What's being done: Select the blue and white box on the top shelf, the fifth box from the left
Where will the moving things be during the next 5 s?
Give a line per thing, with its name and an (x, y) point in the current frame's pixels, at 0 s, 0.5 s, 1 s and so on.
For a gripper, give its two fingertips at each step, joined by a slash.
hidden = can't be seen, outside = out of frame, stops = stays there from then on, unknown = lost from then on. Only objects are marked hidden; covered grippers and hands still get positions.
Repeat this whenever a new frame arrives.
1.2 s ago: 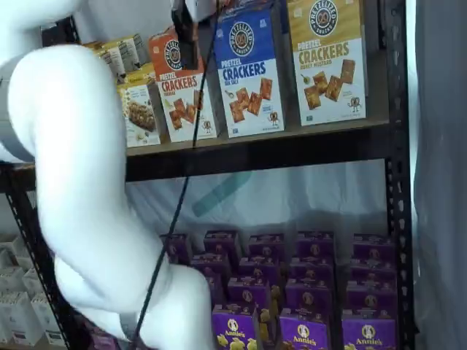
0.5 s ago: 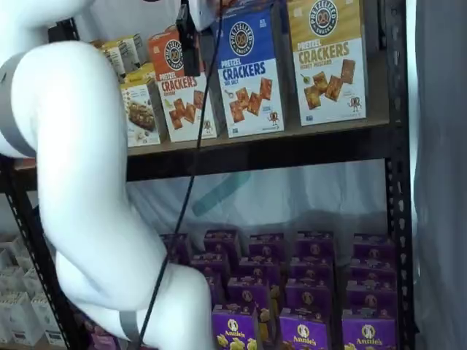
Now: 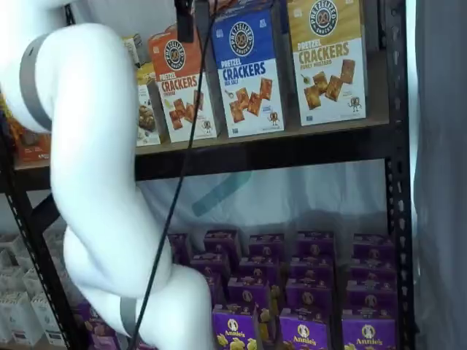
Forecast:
robot gripper: (185, 42)/(203, 30) (196, 37)/(212, 27) (207, 32)/(221, 24) (218, 28)/(231, 20) (223, 30)/(234, 22) (226, 32)/(237, 24) (229, 37)/(239, 27) (233, 42)/(241, 31) (234, 44)/(242, 33) (234, 46)/(241, 36) (233, 47)/(240, 38)

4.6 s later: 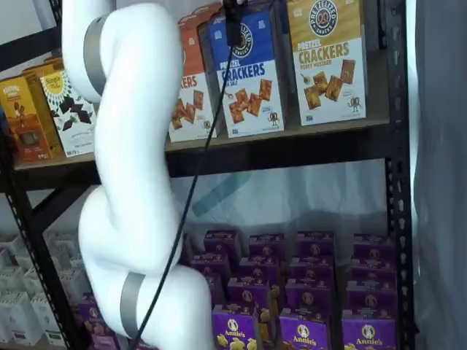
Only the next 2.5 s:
blue and white pretzel cracker box: (250, 74) (249, 75) (245, 74) (234, 79) (226, 96) (221, 119)
robot gripper: (233, 46)/(241, 36) (233, 47)/(240, 38) (230, 46)/(238, 37) (217, 50)/(226, 42) (207, 66)/(217, 57) (201, 87)/(212, 78)

